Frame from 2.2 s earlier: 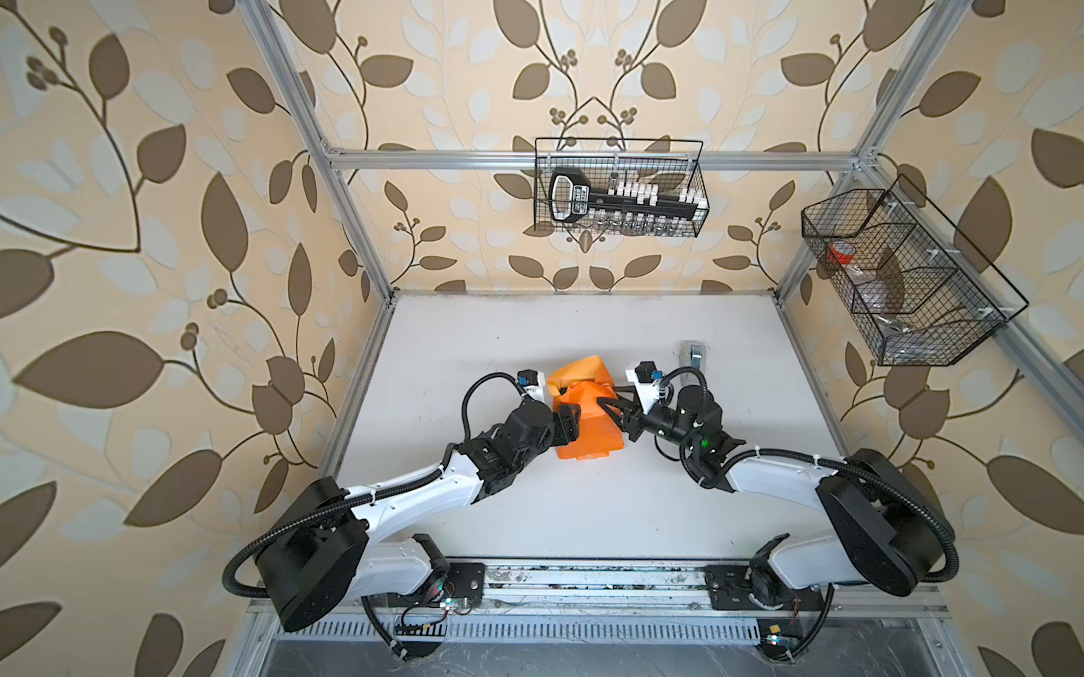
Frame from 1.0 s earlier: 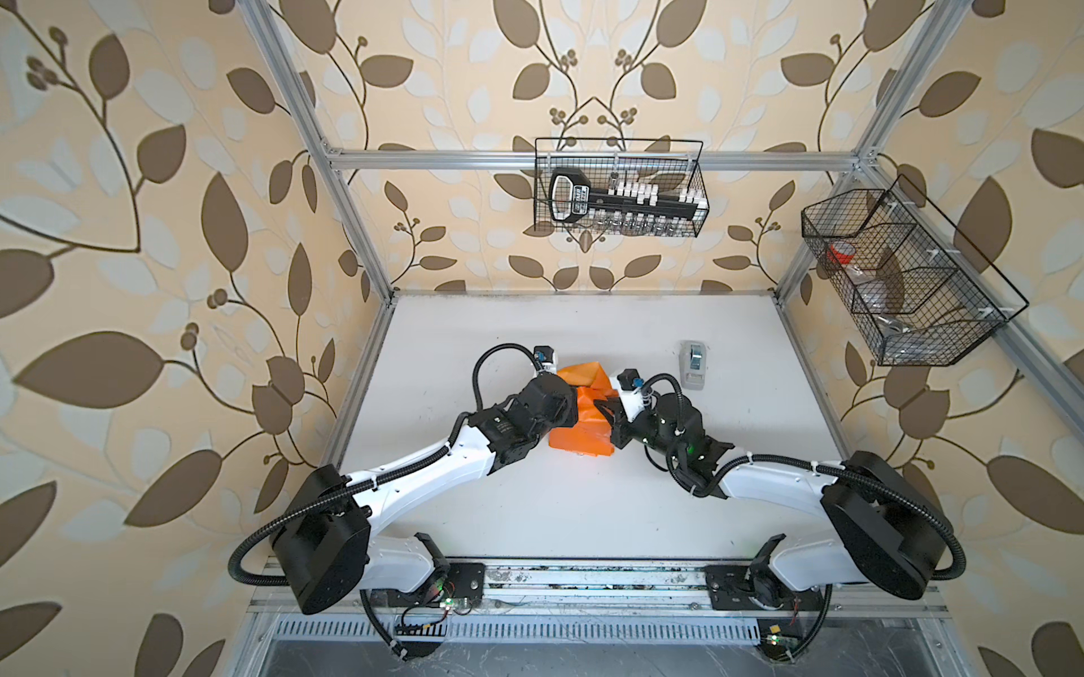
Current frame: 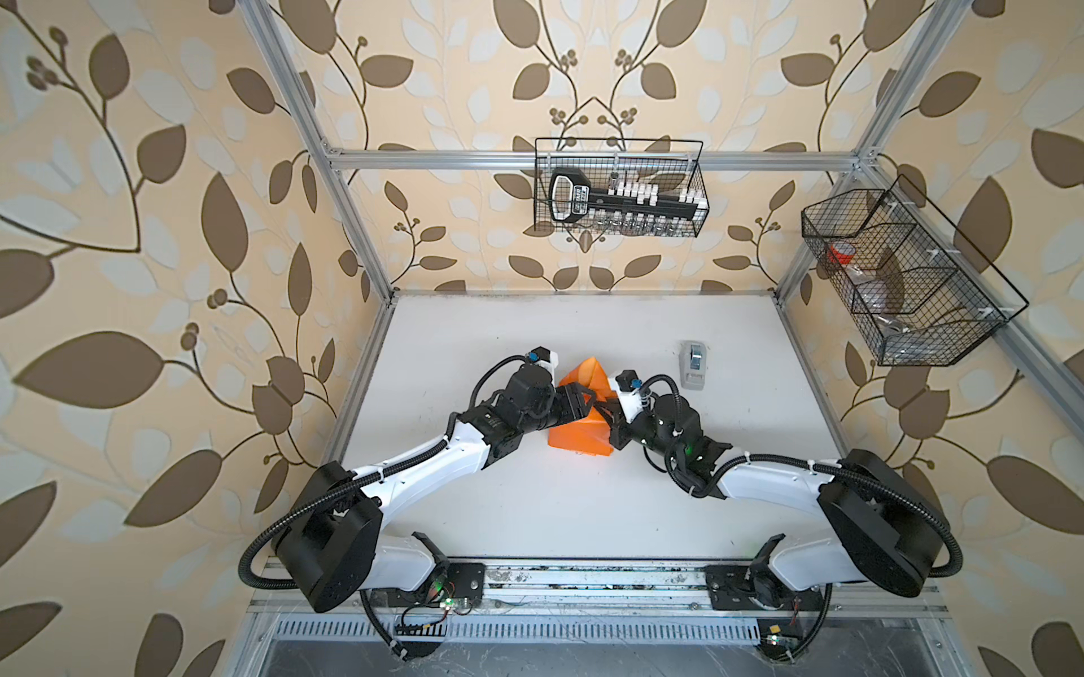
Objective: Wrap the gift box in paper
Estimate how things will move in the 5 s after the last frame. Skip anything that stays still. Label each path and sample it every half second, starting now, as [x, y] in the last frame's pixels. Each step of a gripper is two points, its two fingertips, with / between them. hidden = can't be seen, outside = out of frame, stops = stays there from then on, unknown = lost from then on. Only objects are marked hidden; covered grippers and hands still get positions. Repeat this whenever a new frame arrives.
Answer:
left gripper: [586, 388]/[596, 398] [590, 389]/[598, 399] [586, 391]/[587, 399] [588, 391]/[582, 402] [588, 392]/[571, 404] [574, 371]/[557, 387] [585, 357]/[570, 373] [602, 358]/[589, 373] [607, 359]/[595, 374] [576, 364]/[557, 382] [573, 385]/[542, 404]

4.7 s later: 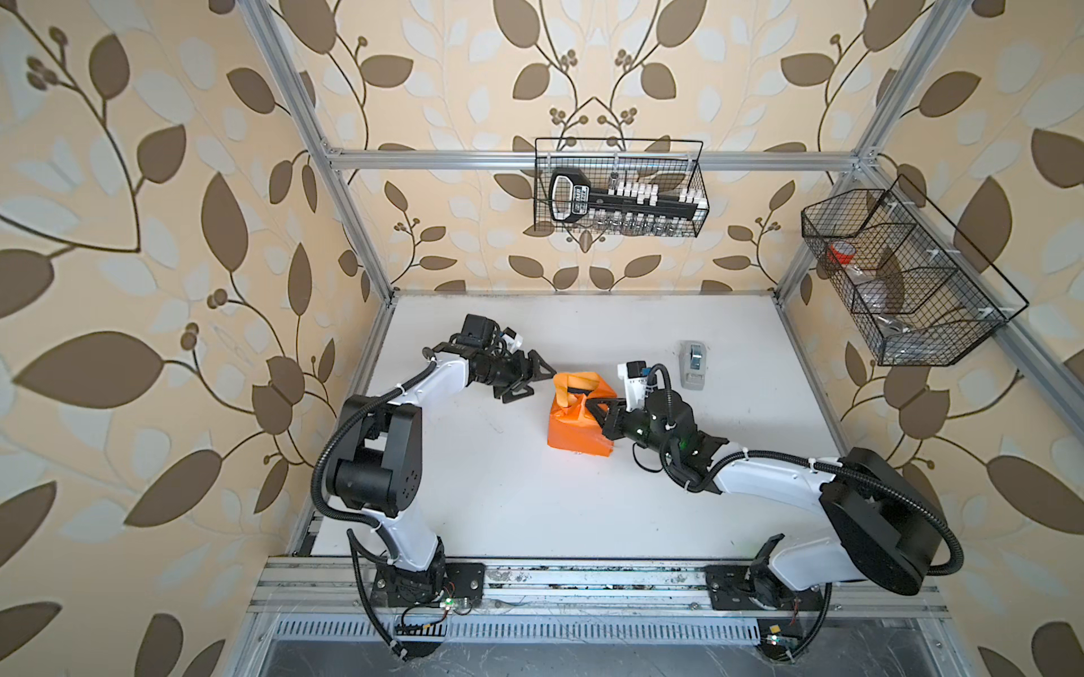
left gripper: [557, 372]/[534, 393] [586, 396]/[549, 415] [569, 393]/[556, 405] [566, 425]/[560, 439] [570, 420]/[565, 436] [572, 405]/[567, 422] [570, 403]/[565, 420] [567, 408]/[562, 425] [581, 371]/[568, 384] [580, 395]/[542, 398] [576, 386]/[544, 387]
right gripper: [584, 403]/[594, 398] [584, 403]/[594, 398] [584, 408]/[594, 402] [592, 404]/[580, 391] [611, 393]/[610, 385] [603, 399]/[607, 394] [592, 411]/[600, 406] [588, 410]/[596, 406] stops

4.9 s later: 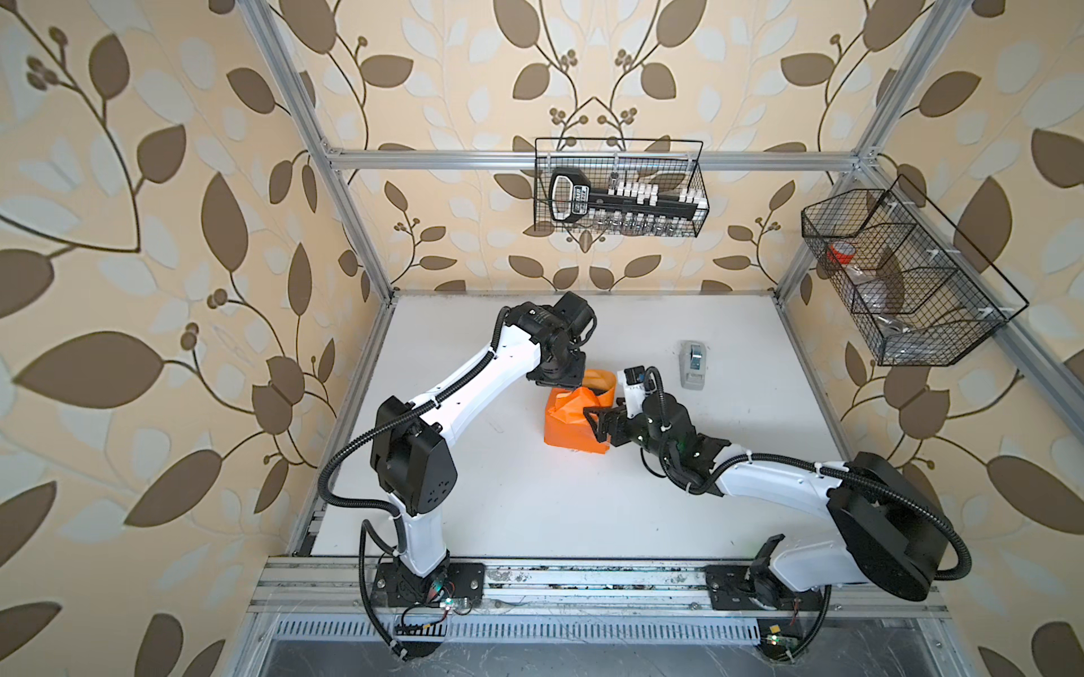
left gripper: [576, 384]/[544, 386] [578, 391]/[543, 391] [581, 398]/[542, 396] [583, 403]/[544, 401] [579, 391]/[545, 390] [578, 384]/[545, 381] [569, 372]/[547, 366] [540, 369]/[537, 389] [552, 381]/[547, 399] [563, 394]/[557, 408] [561, 393]/[556, 408]

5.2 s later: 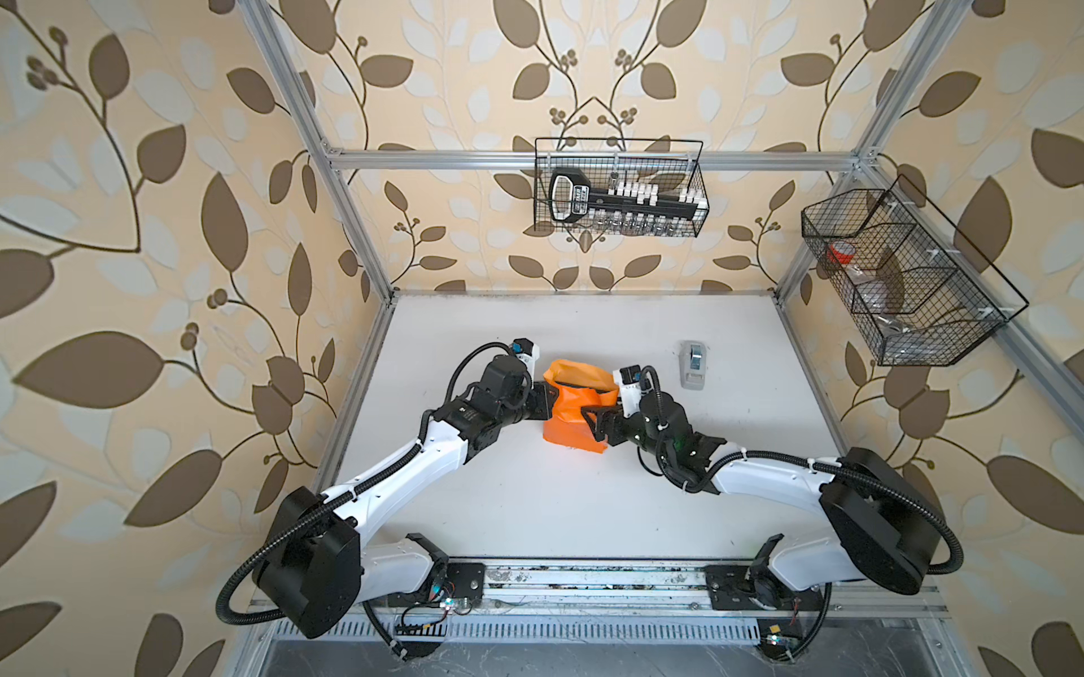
left gripper: [559, 391]/[554, 408] [573, 393]/[565, 410] [608, 393]/[593, 411] [606, 391]/[588, 410] [594, 391]/[587, 406] [585, 391]/[587, 402] stops
right gripper: [581, 410]/[589, 406] [581, 410]/[589, 406] [581, 410]/[589, 406] [622, 391]/[625, 386] [608, 396]/[614, 392] [597, 401]/[603, 397] [593, 406]/[597, 401] [594, 400]/[600, 395] [612, 377]/[618, 372] [585, 358]/[591, 354] [575, 376]/[580, 371]

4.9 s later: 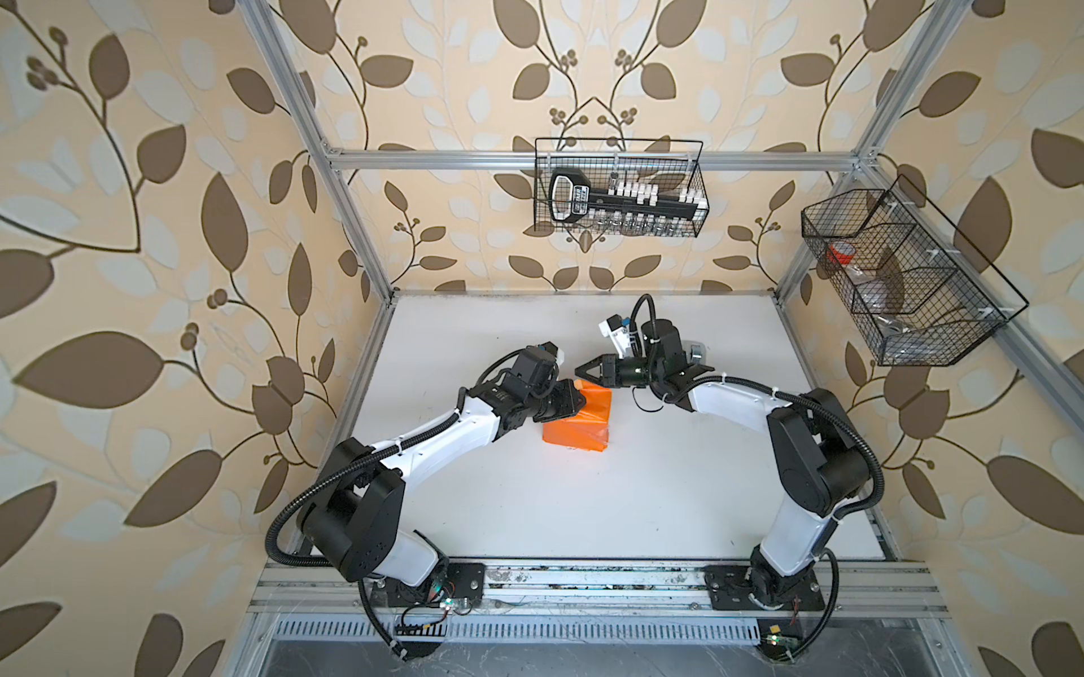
left gripper: [583, 394]/[584, 405] [576, 400]/[579, 411] [557, 381]/[549, 391] [567, 379]/[555, 389] [572, 386]/[561, 396] [575, 391]/[561, 403] [581, 390]/[558, 406] [583, 392]/[554, 411] [573, 401]/[559, 410] stops
right gripper: [574, 372]/[579, 367] [575, 384]/[581, 381] [577, 388]/[582, 384] [581, 391]/[586, 388] [584, 395]/[589, 392] [583, 396]/[588, 393] [583, 391]/[588, 388] [586, 378]/[591, 374] [577, 377]/[583, 372] [587, 371]/[594, 366] [576, 384]/[587, 383]

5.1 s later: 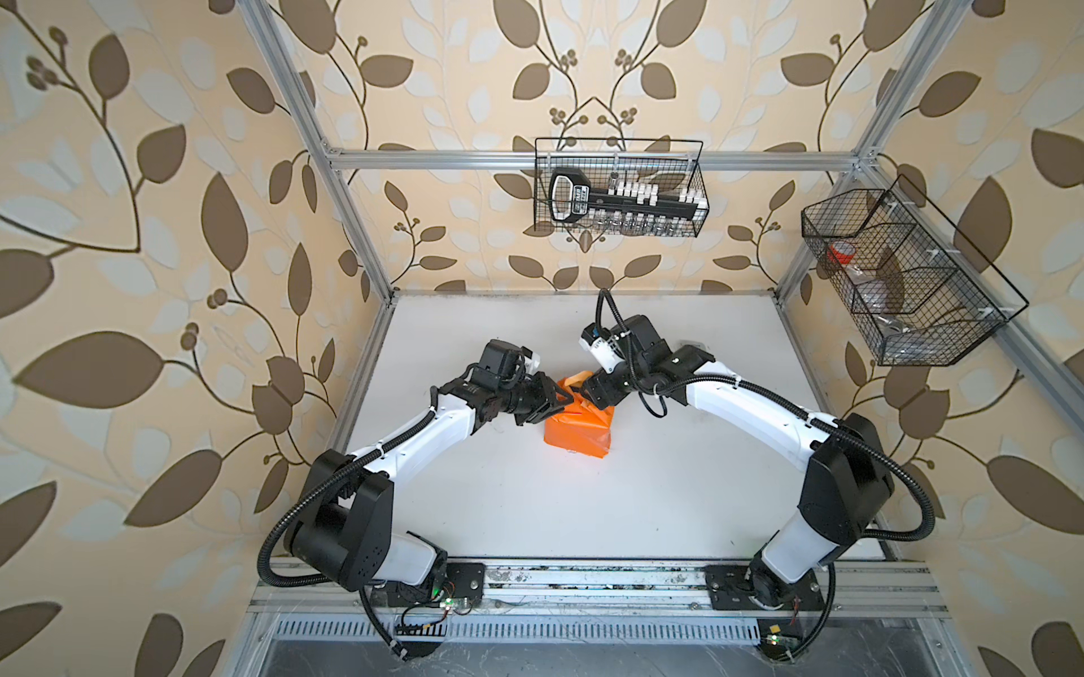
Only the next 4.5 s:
right gripper: [572, 388]/[584, 388] [586, 366]/[596, 376] [609, 342]/[611, 335] [588, 371]/[592, 365] [570, 375]/[577, 370] [570, 385]/[579, 380] [597, 410]/[603, 405] [611, 419]/[617, 416] [600, 405]/[596, 400] [589, 401]/[572, 388]

